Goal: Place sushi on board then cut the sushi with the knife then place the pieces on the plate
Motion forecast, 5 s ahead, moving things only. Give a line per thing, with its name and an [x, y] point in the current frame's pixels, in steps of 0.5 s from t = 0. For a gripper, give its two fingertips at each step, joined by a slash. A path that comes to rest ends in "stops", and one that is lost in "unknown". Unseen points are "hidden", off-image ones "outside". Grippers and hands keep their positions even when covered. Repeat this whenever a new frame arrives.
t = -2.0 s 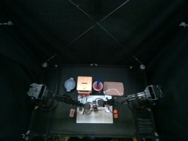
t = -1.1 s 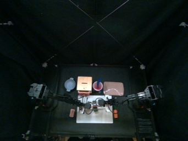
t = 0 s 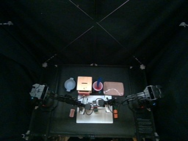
red toy knife: [97, 107] [97, 107] [97, 107] [98, 109] [97, 110] [97, 110] [98, 110] [97, 110] [98, 110] [99, 108] [101, 105]
right gripper: [99, 106]/[99, 107] [99, 106]/[99, 107] [100, 106]/[100, 107] [100, 108]/[100, 109] [100, 109]/[100, 110] [100, 109]/[100, 110] [100, 109]/[100, 110] [99, 109]/[99, 110] [100, 110]/[100, 110] [102, 107]/[102, 108] [105, 106]/[105, 106]

